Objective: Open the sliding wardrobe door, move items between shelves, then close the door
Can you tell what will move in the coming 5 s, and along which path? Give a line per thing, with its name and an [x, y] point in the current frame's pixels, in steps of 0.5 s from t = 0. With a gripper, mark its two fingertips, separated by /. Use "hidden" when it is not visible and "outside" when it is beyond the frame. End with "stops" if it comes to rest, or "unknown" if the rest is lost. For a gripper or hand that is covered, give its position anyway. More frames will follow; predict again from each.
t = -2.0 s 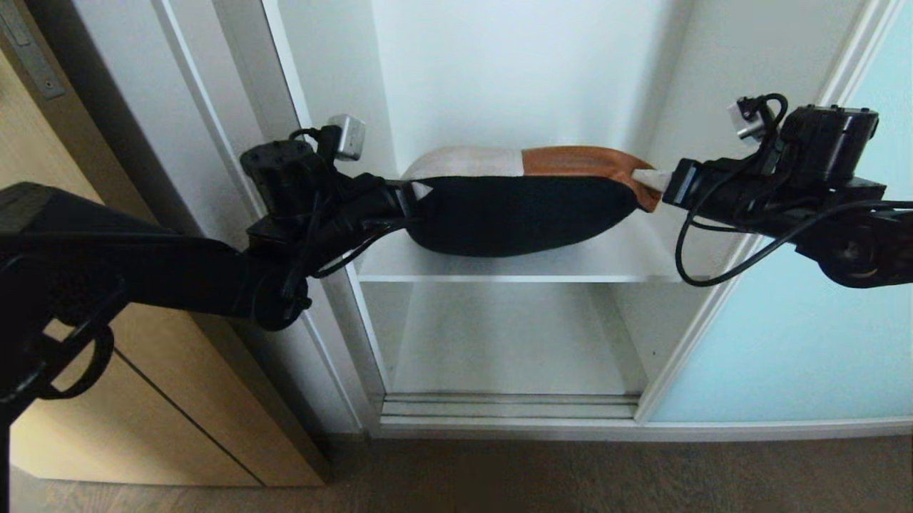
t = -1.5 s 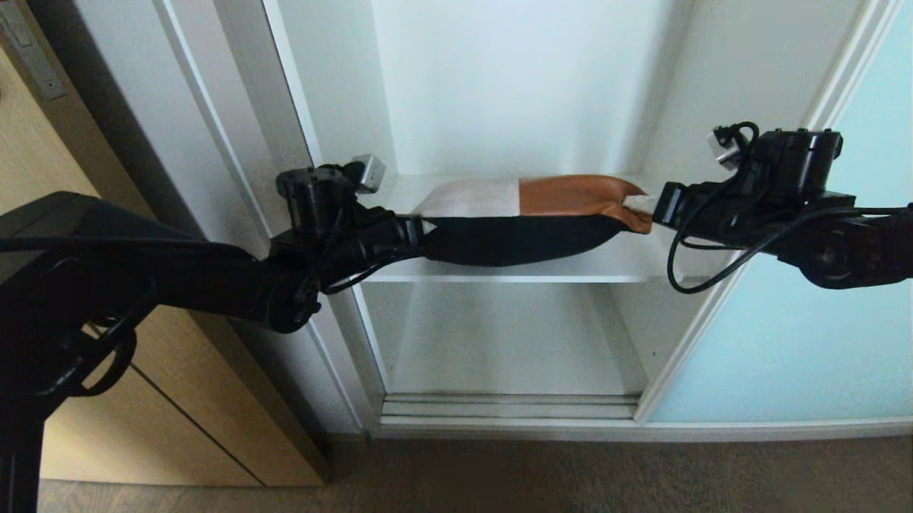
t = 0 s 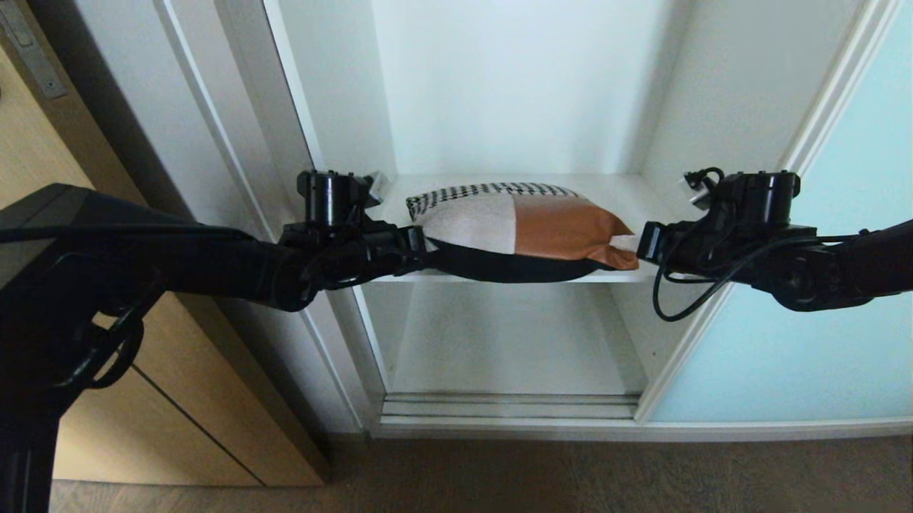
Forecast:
robot's left gripper: [422, 241]/[434, 239] [412, 244]/[442, 235] [413, 265]/[447, 255] [448, 282]/[449, 281] [437, 275]/[438, 274] [426, 275]/[427, 275] [428, 263]/[429, 263] [431, 248]/[432, 248] [433, 249]/[434, 248] [436, 244]/[436, 244] [438, 242]/[439, 242]
robot's right gripper: [612, 235]/[614, 236] [607, 230]/[609, 230] [602, 230]/[603, 231] [600, 232]/[601, 233] [606, 233]/[608, 234] [619, 230]/[620, 231] [615, 235]/[616, 236] [610, 238]/[612, 239] [604, 227]/[624, 239] [625, 216]/[647, 230] [614, 245]/[614, 245]

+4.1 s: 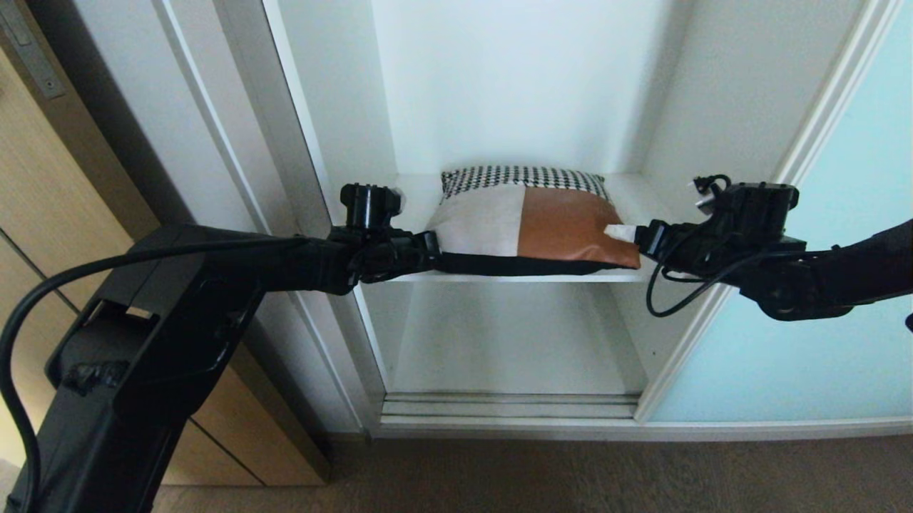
patchwork cushion: [525, 222] [526, 223] [526, 223] [525, 223] [519, 219] [514, 214] stops
robot's left gripper: [433, 248]/[434, 248] [436, 243]/[436, 243] [439, 243]/[439, 243] [439, 246]/[439, 246] [437, 240]/[437, 240] [452, 266]/[453, 266] [466, 271]/[467, 271] [456, 256]/[457, 256] [402, 238]/[403, 238] [282, 258]/[283, 259] [90, 347]/[92, 347]
robot's right gripper: [605, 224]/[626, 237] [630, 217]/[649, 230] [605, 251]/[605, 252] [571, 274]/[571, 274] [568, 270]/[569, 270] [560, 245]/[560, 246] [553, 234]/[553, 234] [563, 238]/[564, 239] [595, 236]/[595, 236] [746, 241]/[748, 241] outside

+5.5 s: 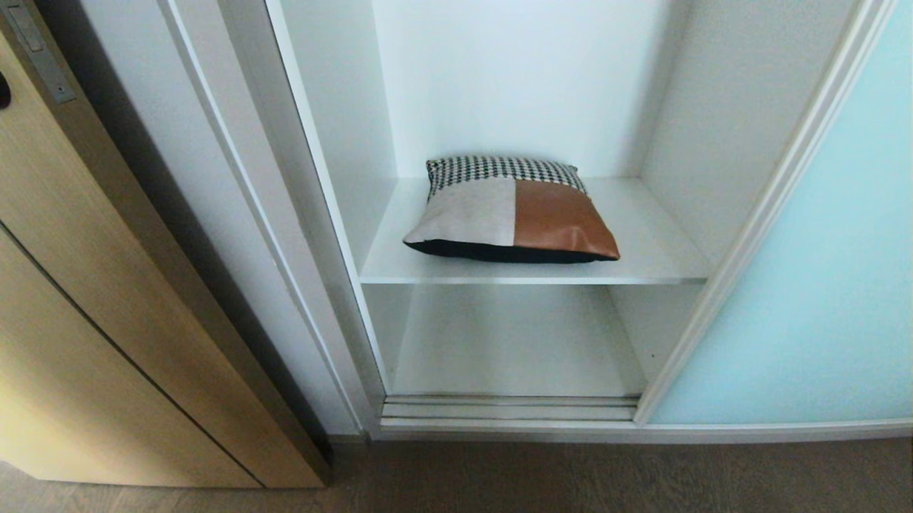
robot's right gripper: outside outside outside outside outside outside outside outside outside [892, 260]/[893, 261] [872, 255]/[872, 256]

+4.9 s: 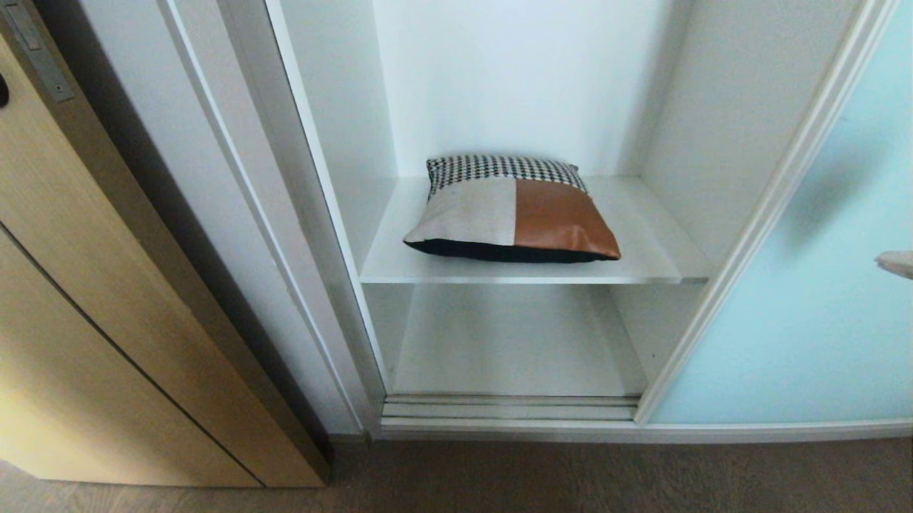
light blue sliding wardrobe door: [839, 256] [839, 256] [839, 256] [839, 256] [839, 256] [839, 256] [839, 256] [836, 255] [821, 249] [793, 237] [765, 224]
robot's right gripper: [876, 253]/[877, 254] [841, 260]/[842, 261] [805, 252]/[806, 252] [777, 248]/[778, 248] [779, 240]/[780, 241] [774, 238]/[775, 239] [759, 233]/[760, 234] [751, 233]/[752, 234] [722, 236]/[723, 237] [662, 245]/[663, 245] [668, 243]/[668, 244]

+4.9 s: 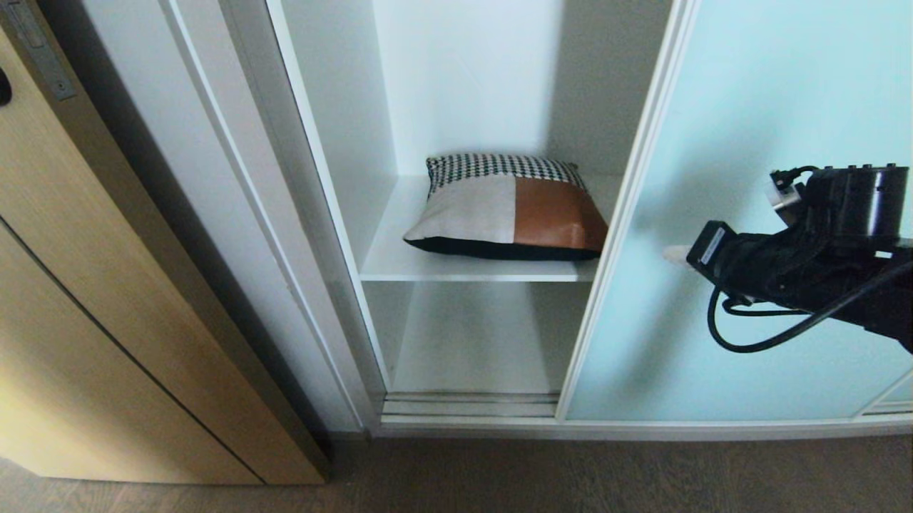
light blue sliding wardrobe door: [767, 225] [748, 217] [736, 212] [727, 209] stops
robot's right gripper: [661, 246]/[662, 246] [721, 224]/[722, 225] [744, 215]/[745, 216] [766, 211]/[767, 212] [827, 217]/[828, 217] outside outside outside outside stops

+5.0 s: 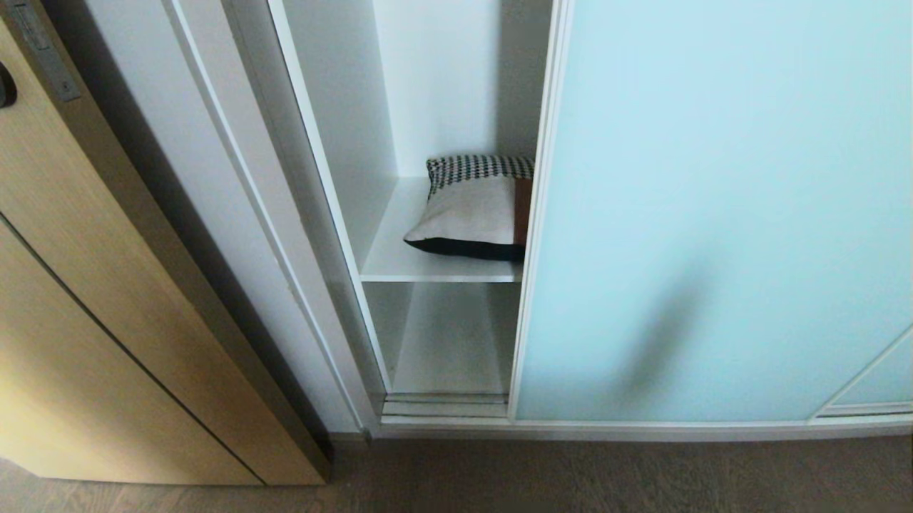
robot's left gripper: outside outside [12, 200]/[12, 200] [277, 149]/[278, 149] [437, 197]/[438, 197] [509, 221]/[510, 221] [526, 216]/[527, 216] [541, 226]/[542, 226] [546, 228]/[547, 228] [544, 212]/[545, 212] [542, 213]/[543, 213]

